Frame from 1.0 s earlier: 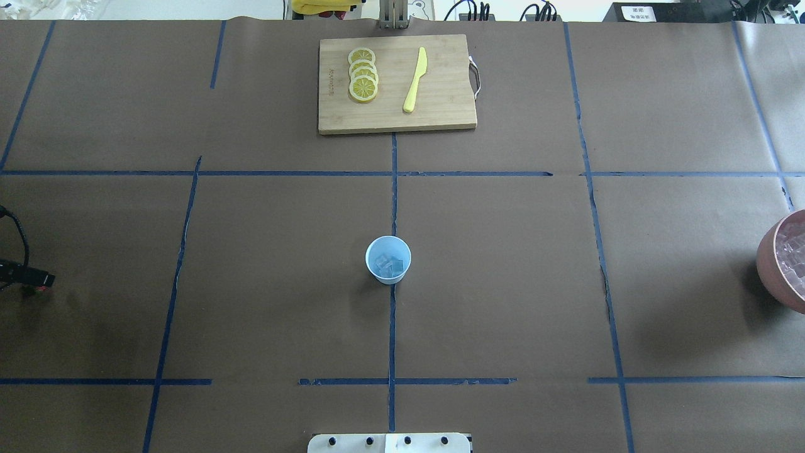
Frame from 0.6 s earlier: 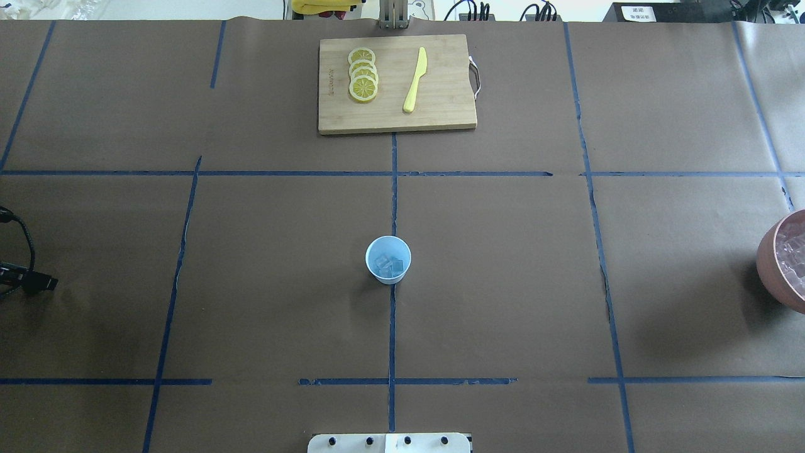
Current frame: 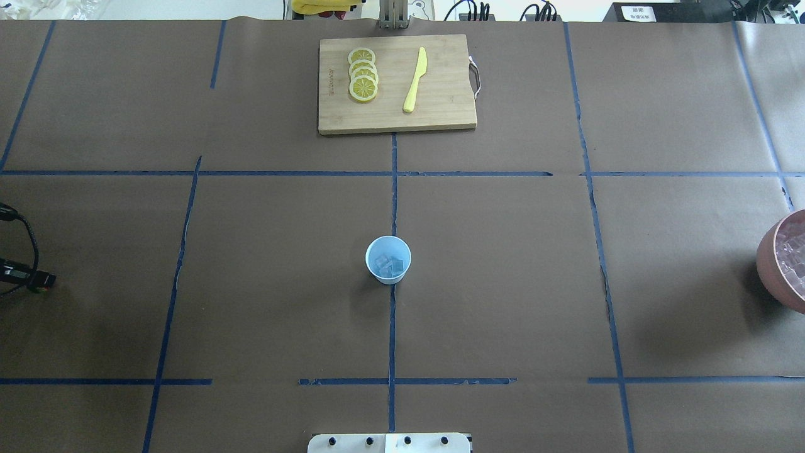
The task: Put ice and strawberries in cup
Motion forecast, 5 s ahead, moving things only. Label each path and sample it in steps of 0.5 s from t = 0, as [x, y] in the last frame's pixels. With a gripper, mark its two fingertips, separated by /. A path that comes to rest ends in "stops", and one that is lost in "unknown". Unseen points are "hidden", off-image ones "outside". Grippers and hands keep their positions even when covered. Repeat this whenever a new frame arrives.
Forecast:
red strawberry: [35, 288] [60, 263] [104, 228] [179, 183] [306, 206] [373, 231] [385, 253] [384, 269] stops
robot's left gripper: [45, 285]/[58, 289] [68, 264]/[81, 268] [113, 225]/[128, 228] [185, 184]/[202, 185] [306, 209]/[324, 206] [384, 241]/[401, 237] [378, 257]/[395, 253] [368, 258]/[406, 250] [285, 231]/[338, 234] [114, 171]/[163, 189] outside

